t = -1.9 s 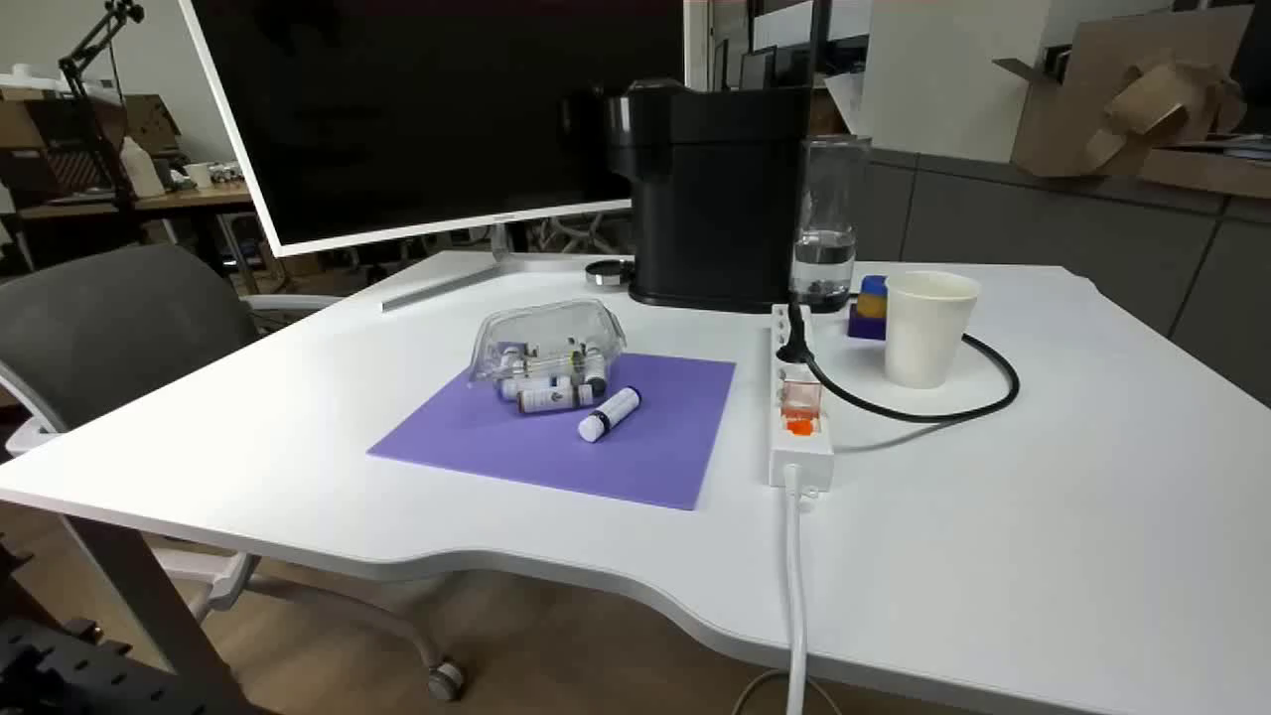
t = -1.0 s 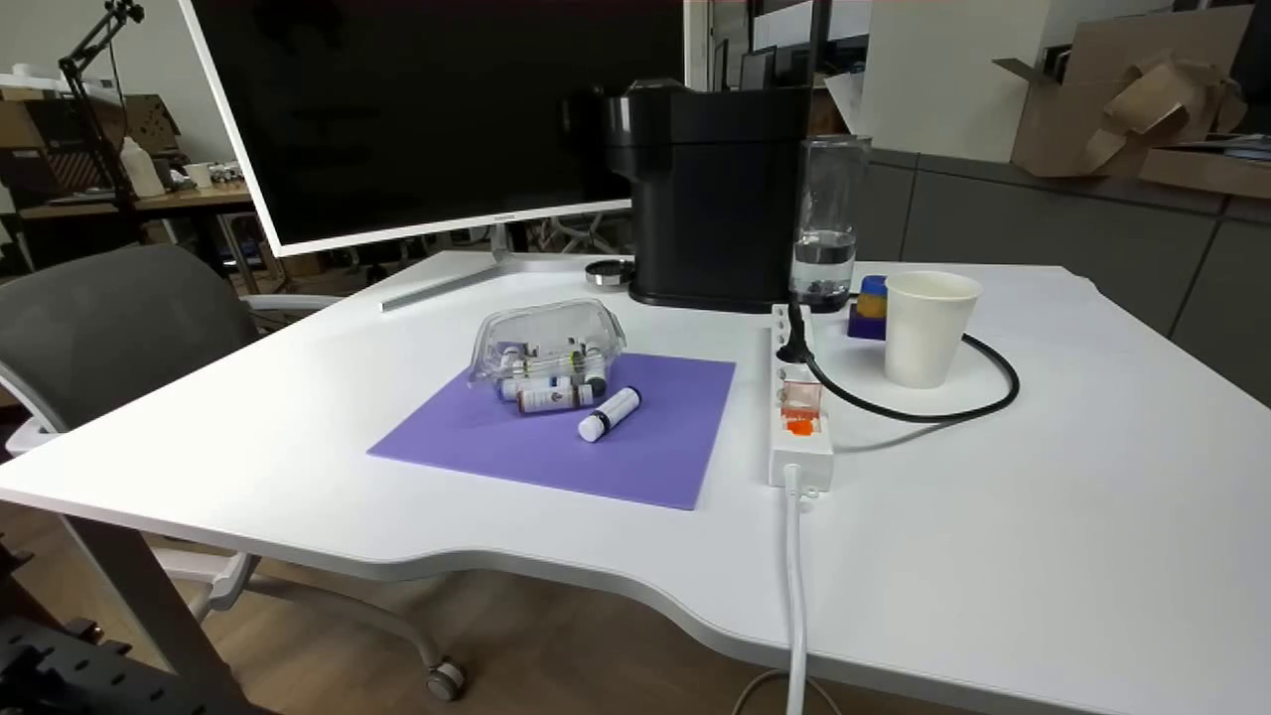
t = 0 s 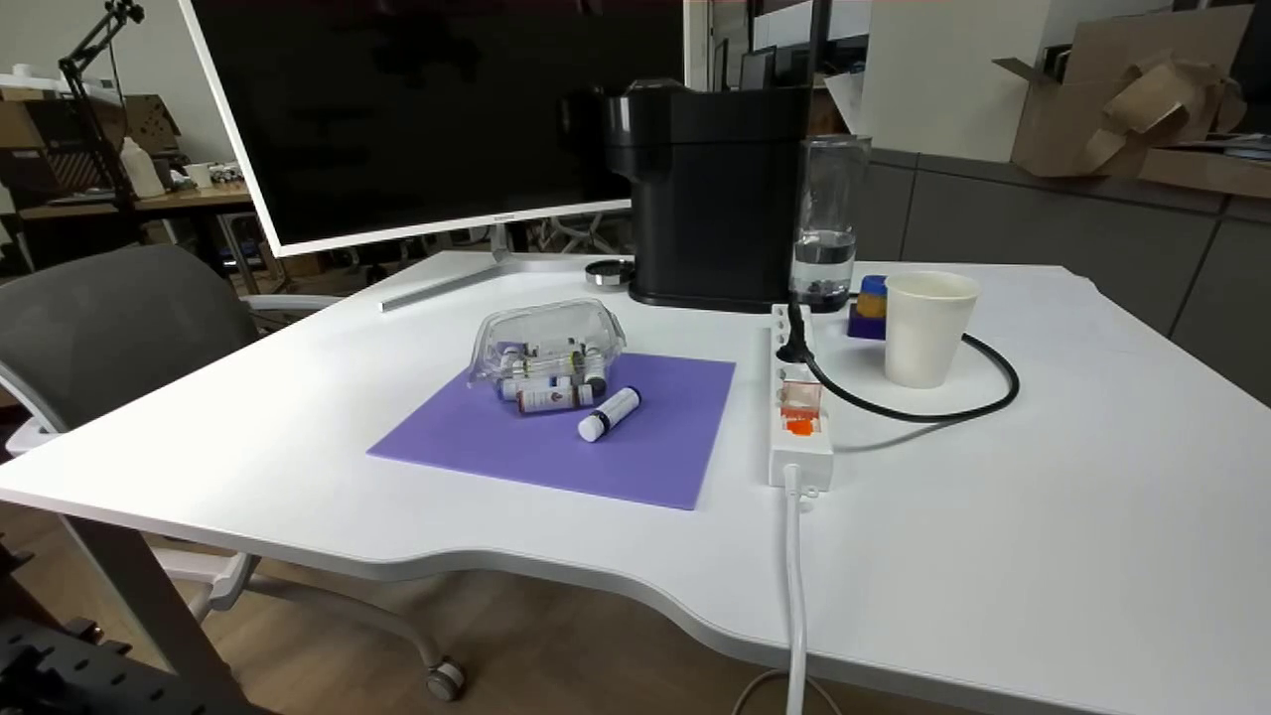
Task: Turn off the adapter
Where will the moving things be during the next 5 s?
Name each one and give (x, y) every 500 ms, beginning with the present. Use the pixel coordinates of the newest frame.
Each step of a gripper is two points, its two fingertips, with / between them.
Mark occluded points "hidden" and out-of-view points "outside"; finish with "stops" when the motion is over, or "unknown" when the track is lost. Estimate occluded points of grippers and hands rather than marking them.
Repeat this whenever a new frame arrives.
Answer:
gripper: outside/(603, 12) (857, 117)/(724, 147) (873, 209)/(747, 229) (874, 214)/(753, 235) (859, 311)/(763, 322) (828, 360)/(794, 363) (812, 372)/(805, 372) (808, 368)/(800, 369) (795, 349)/(786, 350) (816, 330)/(756, 339) (775, 360)/(771, 360)

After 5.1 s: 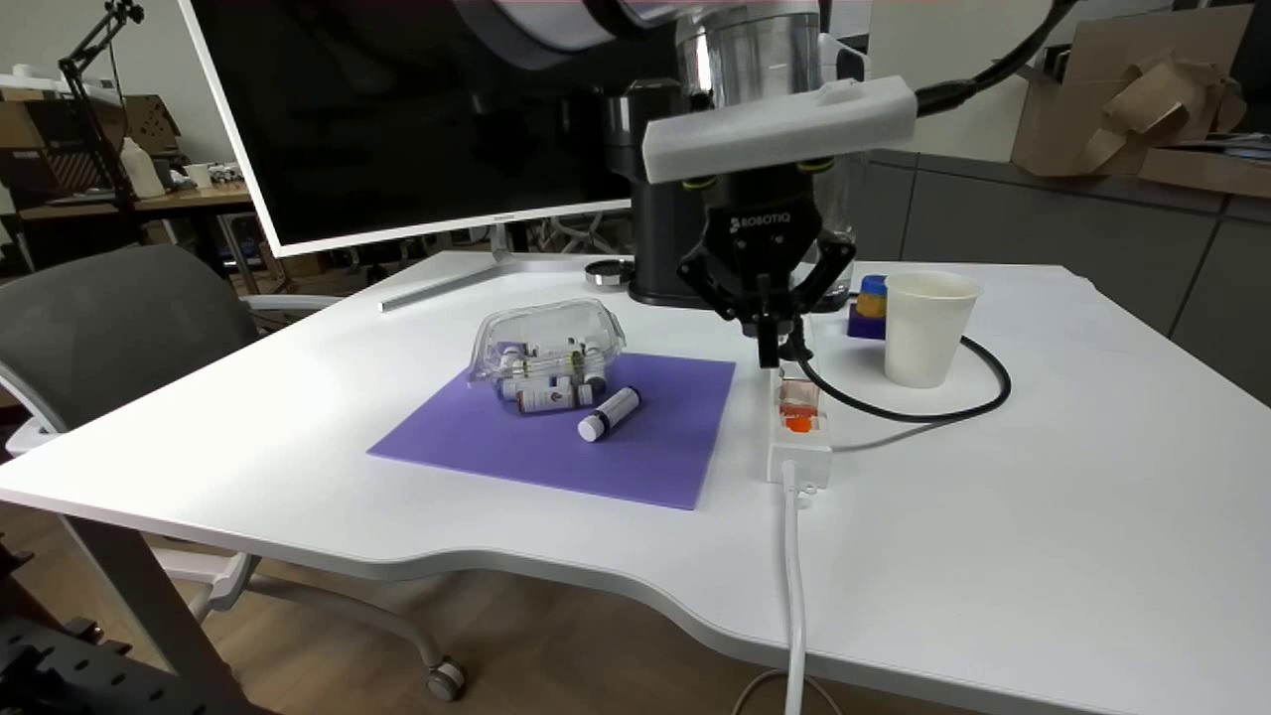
gripper: (773, 363)/(771, 363) (788, 396)/(787, 396) (807, 408)/(806, 408) (802, 415)/(801, 415) (804, 417)/(803, 417) (798, 422)/(797, 422) (797, 422)/(796, 422) (806, 421)/(805, 421) (812, 423)/(811, 423) (816, 425)/(815, 425) (822, 428)/(821, 427)

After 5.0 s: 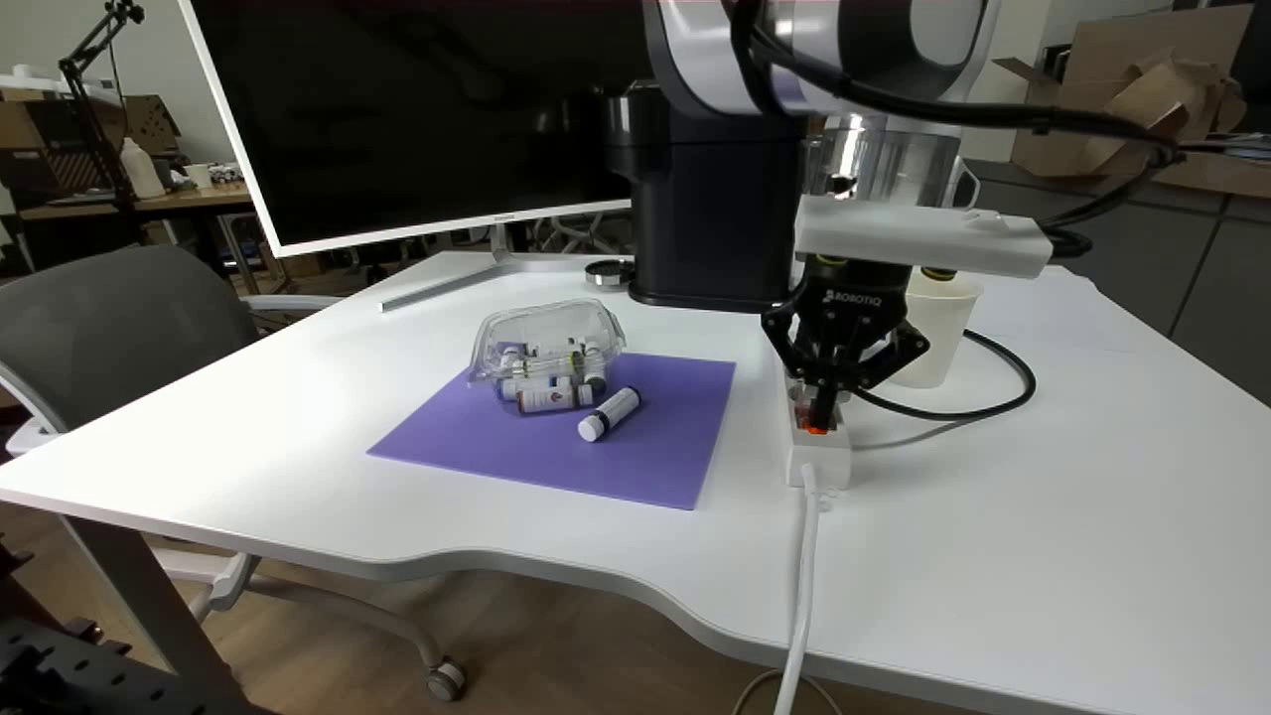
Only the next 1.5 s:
gripper: (822, 428)/(821, 427) (820, 424)/(819, 424) (822, 373)/(777, 377) (831, 279)/(725, 288)

